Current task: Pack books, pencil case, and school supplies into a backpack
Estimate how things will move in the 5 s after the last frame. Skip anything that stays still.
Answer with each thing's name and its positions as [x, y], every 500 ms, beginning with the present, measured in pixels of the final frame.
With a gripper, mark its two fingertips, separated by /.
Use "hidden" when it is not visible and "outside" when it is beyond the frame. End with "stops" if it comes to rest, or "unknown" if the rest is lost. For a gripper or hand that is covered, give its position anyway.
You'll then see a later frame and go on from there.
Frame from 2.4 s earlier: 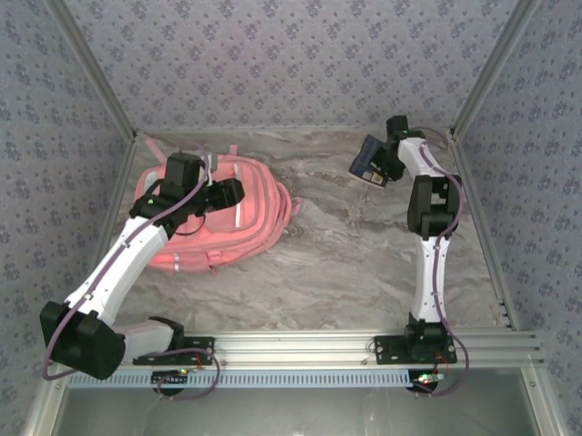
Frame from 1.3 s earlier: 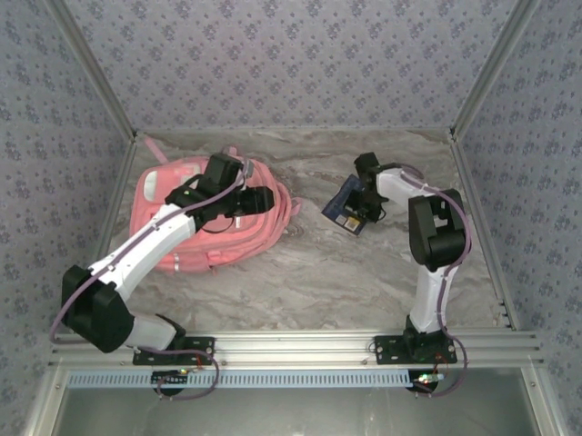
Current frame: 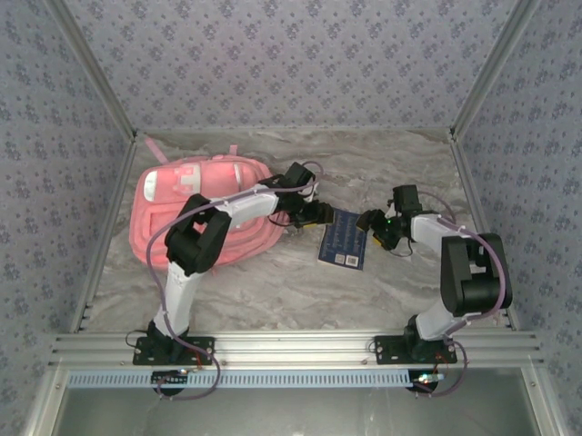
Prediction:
dark blue book: [344, 239] [346, 241] [348, 240] [349, 240] [346, 238] [328, 201] [316, 180] [312, 176] [324, 171] [316, 172] [313, 174]
robot's left gripper: [308, 217]/[324, 214] [321, 222]/[335, 219] [330, 219]/[338, 217] [332, 219]/[339, 217] [333, 218]/[333, 218] [305, 176]/[305, 176] [288, 153]/[288, 153] [282, 159]/[282, 159] [262, 173]/[273, 157] [278, 174]/[288, 160] [285, 157]/[285, 156]
robot's right gripper: [360, 226]/[374, 238] [358, 227]/[371, 238] [359, 227]/[371, 238] [359, 227]/[371, 238] [358, 226]/[371, 237] [359, 197]/[378, 212] [337, 185]/[344, 198] [324, 185]/[325, 187] [336, 183]/[336, 184] [328, 183]/[328, 184] [325, 186]/[325, 187]

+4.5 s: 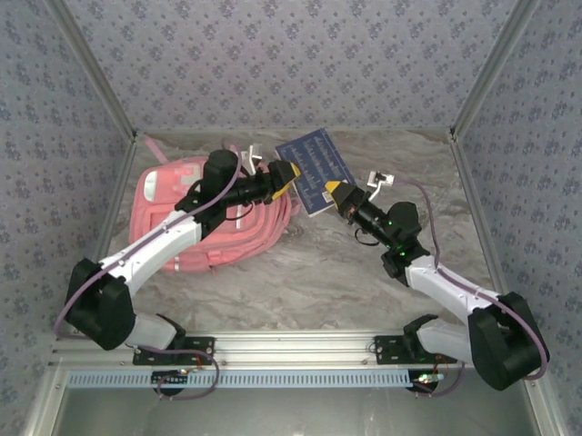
pink backpack: [211, 213] [211, 213] [211, 213] [211, 213] [211, 213] [211, 213] [211, 213] [212, 213] [226, 215] [259, 220] [264, 222]
dark blue book: [316, 172] [313, 174] [307, 169] [308, 172] [320, 178] [329, 189] [334, 203] [340, 206] [349, 212] [363, 216] [336, 217]
robot's left gripper: [278, 174]/[288, 160] [284, 157]/[285, 156] [276, 156]/[276, 154] [278, 160]/[279, 158] [278, 169]/[283, 159] [222, 176]/[237, 166] [226, 190]/[236, 185] [231, 192]/[238, 190] [253, 188]/[253, 188] [255, 177]/[255, 177] [258, 178]/[258, 178]
robot's right gripper: [329, 183]/[329, 184] [325, 186]/[325, 187] [324, 188]/[325, 195] [319, 186]/[320, 192] [323, 190]/[323, 191] [346, 203]/[346, 204] [343, 214]/[344, 215] [350, 213]/[351, 214] [357, 216]/[358, 217] [380, 224]/[381, 225] [345, 222]/[346, 223]

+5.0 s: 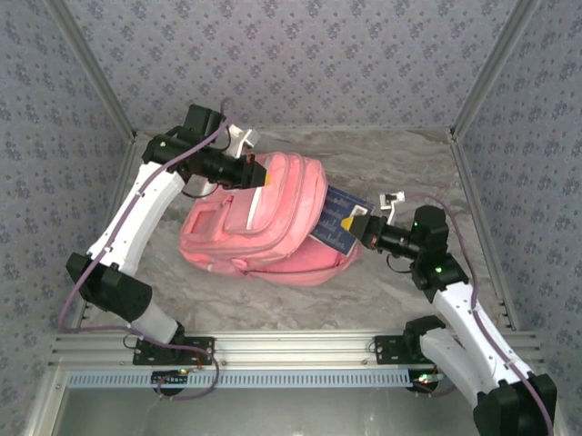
pink backpack: [265, 222] [270, 222] [269, 219] [269, 218] [268, 217] [270, 220] [275, 232] [275, 248] [265, 250] [261, 252] [271, 230]
dark blue book: [334, 217] [299, 222] [292, 223] hidden hidden hidden hidden hidden hidden hidden hidden
robot's left gripper: [259, 177]/[259, 177] [263, 175]/[263, 175] [262, 169]/[262, 169] [264, 169]/[264, 169] [259, 166]/[259, 166] [267, 176]/[267, 176] [288, 203]/[288, 203] [299, 235]/[299, 235] [272, 258]/[272, 258] [259, 261]/[259, 261] [295, 223]/[295, 223]
robot's right gripper: [343, 221]/[343, 222] [301, 226]/[302, 227] [299, 229]/[300, 229] [264, 227]/[270, 229] [272, 221]/[290, 226] [335, 224]/[358, 224] [362, 222]/[384, 228] [364, 224]/[386, 231] [352, 228]/[373, 235] [339, 228]/[356, 232] [346, 220]/[357, 222]

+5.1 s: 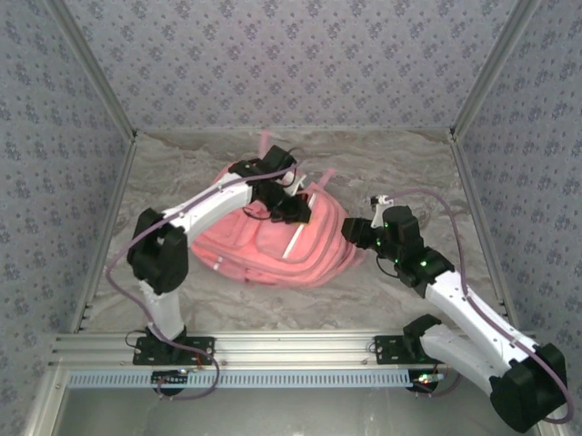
pink backpack: [273, 227] [277, 223] [281, 220] [286, 216] stops
robot's left gripper: [300, 215]/[300, 215] [311, 185]/[319, 181] [262, 198]/[279, 193] [282, 196]/[295, 191] [309, 197]/[321, 192] [319, 194]/[319, 194] [318, 189]/[323, 188] [319, 195]/[326, 193] [323, 190]/[323, 190] [320, 185]/[320, 185] [318, 183]/[318, 183]
robot's right gripper: [344, 221]/[355, 222] [317, 265]/[329, 257] [315, 263]/[325, 255] [320, 258]/[327, 253] [320, 265]/[328, 260] [321, 265]/[329, 260] [324, 265]/[332, 260] [324, 266]/[333, 261] [314, 275]/[324, 265] [305, 286]/[315, 270] [299, 280]/[310, 265]

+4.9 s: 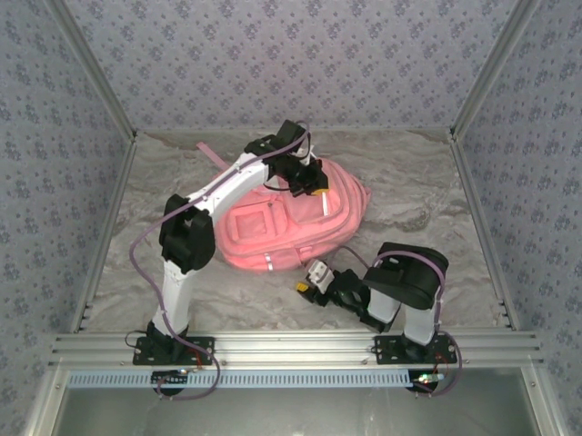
robot's left gripper: [318, 183]/[318, 183] [315, 181]/[315, 181] [307, 185]/[312, 182] [279, 193]/[290, 188] [275, 201]/[286, 195] [269, 206]/[280, 201] [232, 230]/[246, 219] [217, 267]/[228, 252] [220, 260]/[225, 252] [212, 255]/[215, 251] [204, 248]/[207, 243]
robot's right gripper: [299, 281]/[310, 266] [302, 264]/[310, 257] [313, 261]/[313, 260] [314, 264]/[314, 264] [310, 262]/[313, 259] [309, 258]/[309, 258] [309, 260]/[309, 260] [295, 263]/[295, 263] [292, 264]/[292, 264] [298, 265]/[298, 265] [312, 261]/[312, 261]

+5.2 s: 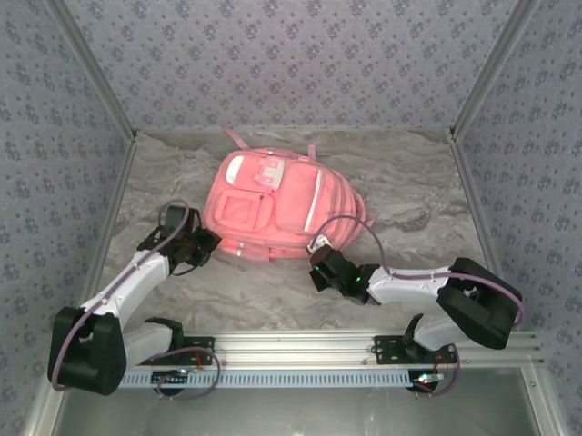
pink backpack: [282, 205] [278, 202] [273, 203] [271, 202] [269, 200] [267, 198] [264, 196] stops
robot's left gripper: [199, 244]/[203, 238] [202, 251]/[210, 235] [213, 252]/[220, 237] [219, 232]/[221, 229] [218, 226]/[218, 226] [204, 231]/[211, 221] [208, 263]/[218, 249] [218, 257]/[226, 243] [228, 243]/[228, 243] [221, 243]/[221, 243] [208, 235]/[209, 233]
robot's right gripper: [318, 263]/[318, 263] [297, 266]/[297, 266] [279, 270]/[279, 270] [275, 270]/[275, 270] [286, 270]/[286, 270] [291, 273]/[291, 273] [269, 276]/[269, 276] [261, 275]/[261, 275] [260, 275]/[260, 275] [272, 272]/[272, 272] [263, 268]/[263, 268]

